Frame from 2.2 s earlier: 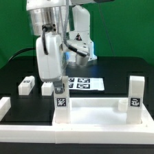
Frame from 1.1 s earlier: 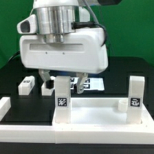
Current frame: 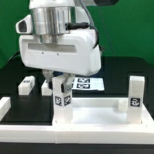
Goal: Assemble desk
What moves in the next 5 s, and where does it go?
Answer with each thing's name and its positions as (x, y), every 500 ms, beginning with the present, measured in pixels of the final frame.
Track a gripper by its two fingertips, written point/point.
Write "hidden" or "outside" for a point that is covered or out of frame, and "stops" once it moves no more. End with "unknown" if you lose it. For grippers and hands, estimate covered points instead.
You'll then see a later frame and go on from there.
gripper: (55, 89)/(64, 91) (59, 88)/(58, 92) (61, 87)/(57, 92) (64, 85)/(54, 95) (72, 72)/(63, 80) (88, 68)/(83, 76) (92, 65)/(88, 73) (92, 70)/(91, 79) (99, 91)/(99, 100) (97, 98)/(99, 107) (96, 100)/(97, 106)

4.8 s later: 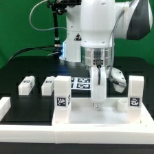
white desk top: (99, 115) (97, 114) (97, 113) (95, 112) (91, 109) (90, 106) (89, 104) (87, 103) (88, 102) (77, 103) (74, 104)
white desk leg: (63, 100) (61, 99) (61, 98) (61, 99) (73, 99) (98, 98) (113, 94) (117, 87) (126, 81) (112, 79) (105, 80)
white desk leg: (135, 100) (133, 99) (133, 99) (132, 98) (128, 90) (120, 79) (107, 74) (89, 71) (70, 69) (57, 75) (49, 78)
gripper: (96, 98)/(98, 108) (97, 103)/(97, 104) (97, 103)/(97, 104) (97, 103)/(97, 104) (78, 98)/(80, 99) (72, 98)/(73, 99) (66, 103)/(68, 103) (63, 104)/(65, 104) (66, 106)/(67, 106) (62, 107)/(63, 107) (69, 116)/(69, 115)

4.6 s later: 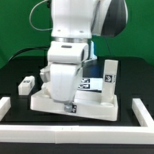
white desk top: (75, 103) (74, 105) (77, 108) (95, 113) (98, 113) (98, 115) stops
white desk leg: (109, 79) (104, 80) (105, 81) (124, 85) (126, 86) stops
white desk leg: (54, 76) (48, 79) (46, 82) (64, 84) (66, 85) (65, 86) stops
gripper: (66, 109)/(67, 108) (68, 116)/(68, 115) (77, 119)/(77, 118) (93, 125)/(93, 124) (95, 126)/(94, 125) (94, 129)/(93, 119) (93, 130)/(93, 118) (86, 110)/(87, 99) (70, 91)/(80, 82) (57, 85)/(77, 79) (8, 65)/(37, 62)

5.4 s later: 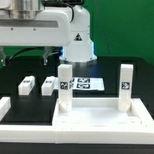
gripper: (10, 65)/(39, 65) (9, 76)/(31, 75) (11, 76)/(33, 76) (23, 71)/(41, 69) (27, 75)/(44, 74) (34, 79)/(50, 78) (37, 83)/(54, 82) (38, 85)/(55, 84) (41, 85)/(52, 84) (43, 85)/(51, 84) (42, 85)/(52, 84)

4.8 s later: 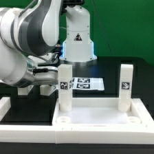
white desk leg: (50, 86) (50, 86) (49, 86) (49, 86) (49, 86) (49, 82) (60, 51) (79, 47) (83, 53) (92, 58) (122, 60)
gripper: (43, 85)/(51, 84) (39, 83)/(54, 84) (38, 85)/(55, 86) (42, 85)/(50, 86) (43, 85)/(50, 86) (43, 78)/(50, 78) (52, 46)/(60, 45) (72, 41)/(80, 41) (77, 44)/(88, 44) (84, 47)/(96, 46) (121, 47)/(134, 46)

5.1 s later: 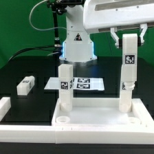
white desk leg: (129, 61) (121, 67) (125, 70) (135, 75) (133, 76) (123, 74) (133, 84) (138, 90) (139, 93) (136, 94) (137, 99)
gripper: (123, 47)/(136, 46) (115, 53)/(127, 53) (116, 54)/(129, 54) (131, 61)/(143, 61) (129, 62)/(141, 62) (112, 58)/(126, 57) (126, 69)/(139, 68) (132, 77)/(144, 76) (132, 78)/(145, 77) (129, 79)/(142, 78) (130, 85)/(142, 84)

